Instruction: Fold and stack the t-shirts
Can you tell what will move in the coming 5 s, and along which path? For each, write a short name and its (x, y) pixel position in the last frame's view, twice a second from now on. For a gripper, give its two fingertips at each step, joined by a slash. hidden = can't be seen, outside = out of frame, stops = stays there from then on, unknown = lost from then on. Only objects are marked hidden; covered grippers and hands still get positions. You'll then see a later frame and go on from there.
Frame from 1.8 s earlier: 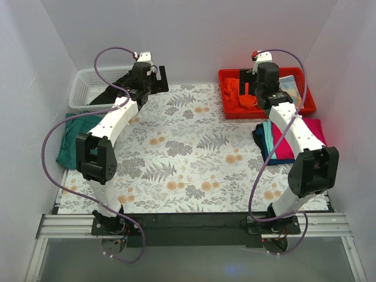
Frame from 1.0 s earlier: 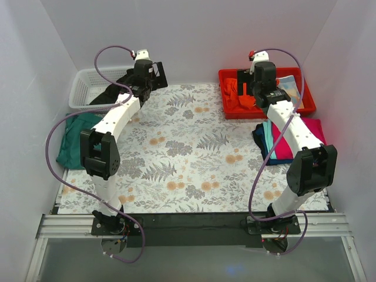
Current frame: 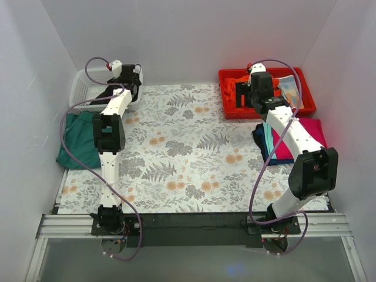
black t-shirt: (116, 90) (116, 90) (119, 87) (125, 70) (137, 63) (162, 98) (188, 134) (191, 141) (190, 143) (201, 146) (216, 158)
robot's left gripper: (119, 92)/(132, 83) (117, 99)/(127, 92) (122, 88)/(124, 87) (115, 34)/(116, 33) (141, 33)/(143, 32) (201, 124)/(203, 124) (195, 150)/(213, 152) (153, 136)/(170, 131) (148, 138)/(161, 133) (144, 135)/(157, 130) (150, 126)/(163, 121)
robot's right gripper: (240, 100)/(259, 98) (236, 106)/(254, 104) (235, 105)/(253, 103) (236, 105)/(253, 102) (240, 86)/(259, 85) (242, 102)/(260, 101) (243, 120)/(261, 120) (209, 143)/(226, 140) (208, 160)/(213, 158) (235, 159)/(235, 159) (247, 179)/(247, 179)

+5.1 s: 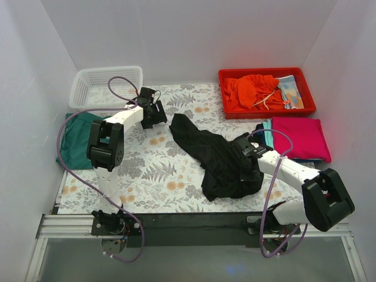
black t-shirt: (219, 162) (219, 163) (219, 163) (219, 163) (219, 163) (215, 161) (202, 162) (196, 166) (194, 168) (194, 167) (191, 153)
robot's left gripper: (153, 127)/(165, 122) (176, 116)/(189, 115) (171, 116)/(184, 115) (171, 114)/(180, 113) (176, 115)/(177, 115) (162, 116)/(163, 116) (127, 117)/(129, 117) (116, 148)/(117, 147) (111, 153)/(112, 152) (111, 153)/(112, 152) (110, 112)/(111, 111)
robot's right gripper: (248, 182)/(248, 182) (247, 186)/(247, 186) (246, 186)/(246, 186) (246, 186)/(246, 186) (246, 186)/(246, 186) (241, 180)/(244, 180) (232, 142)/(243, 143) (222, 135)/(231, 134) (215, 137)/(224, 136) (216, 140)/(216, 140) (236, 109)/(236, 109)

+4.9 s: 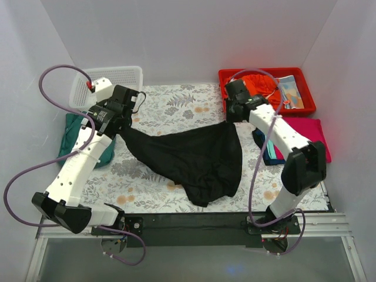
black t-shirt: (192, 158) (183, 118) (174, 93) (181, 121) (186, 82) (199, 104) (196, 138) (191, 149) stops
robot's left gripper: (111, 119)/(112, 118) (96, 57)/(97, 56) (41, 31)/(43, 29) (81, 15)/(83, 14) outside (126, 74)/(128, 73) (132, 162)/(133, 161) (130, 174)/(134, 170) (132, 161)/(143, 155) (140, 149)/(149, 143) (143, 164)/(150, 159)
robot's right gripper: (231, 120)/(231, 120) (268, 61)/(268, 61) (287, 71)/(287, 71) (269, 71)/(269, 71) (274, 53)/(274, 53) (260, 125)/(260, 125) (248, 182)/(248, 182) (250, 188)/(257, 190) (242, 166)/(249, 168) (223, 159)/(229, 160) (226, 165)/(230, 166)

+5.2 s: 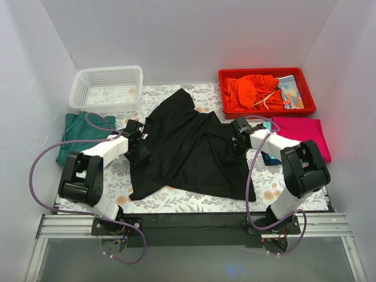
black t-shirt: (190, 150) (193, 161) (194, 168) stops
robot's left gripper: (141, 165)/(147, 160) (132, 187)/(137, 182) (129, 169)/(134, 164) (134, 160)/(139, 156) (133, 160)/(139, 156) (133, 160)/(138, 156) (132, 161)/(137, 157) (131, 159)/(137, 156) (132, 156)/(137, 152) (145, 130)/(150, 128) (169, 109)/(174, 108)
robot's right gripper: (227, 166)/(231, 166) (234, 174)/(237, 174) (239, 159)/(246, 160) (245, 148)/(249, 150) (242, 144)/(245, 146) (241, 145)/(246, 148) (242, 142)/(242, 142) (247, 121)/(247, 121) (258, 126)/(258, 126) (264, 148)/(264, 148) (266, 158)/(266, 158)

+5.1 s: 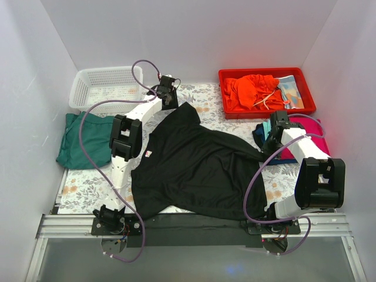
black t-shirt: (196, 168) (196, 168) (196, 168) (196, 168) (196, 168) (195, 168) (191, 165) (186, 163) (185, 166) stops
robot's left gripper: (169, 108)/(175, 107) (174, 104)/(182, 105) (180, 104)/(188, 106) (182, 106)/(187, 107) (177, 105)/(185, 107) (179, 107)/(180, 107) (153, 109)/(155, 109) (134, 94)/(136, 93) (123, 145)/(124, 145) (124, 150)/(125, 150) (124, 150)/(126, 150)
robot's right gripper: (266, 159)/(266, 159) (264, 161)/(264, 161) (264, 162)/(264, 162) (263, 162)/(263, 162) (263, 161)/(263, 161) (263, 161)/(263, 161) (270, 130)/(270, 130) (260, 155)/(260, 155) (253, 178)/(258, 180) (252, 171)/(257, 173) (244, 162)/(249, 164)

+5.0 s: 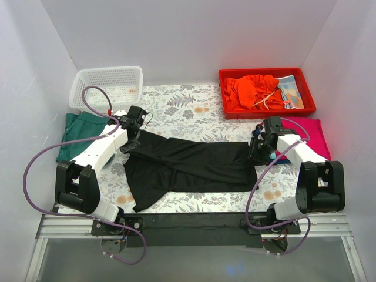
black t-shirt: (184, 167) (184, 167) (184, 167) (185, 162) (179, 140) (176, 103) (168, 119) (183, 118) (173, 89) (172, 120) (184, 153)
robot's left gripper: (124, 150)/(126, 150) (125, 151)/(126, 150) (125, 152)/(126, 151) (123, 131)/(125, 131) (109, 77)/(110, 77) (69, 52)/(71, 51) (50, 46)/(52, 45) (100, 31)/(102, 30) (49, 32)/(52, 31) (33, 40)/(36, 39) (137, 98)/(139, 98)
robot's right gripper: (244, 162)/(249, 164) (240, 168)/(244, 169) (242, 168)/(242, 168) (250, 142)/(250, 142) (261, 108)/(261, 108) (277, 85)/(277, 85) (288, 84)/(288, 84) (273, 71)/(273, 71) (289, 71)/(289, 71) (295, 79)/(295, 79) (253, 121)/(253, 121)

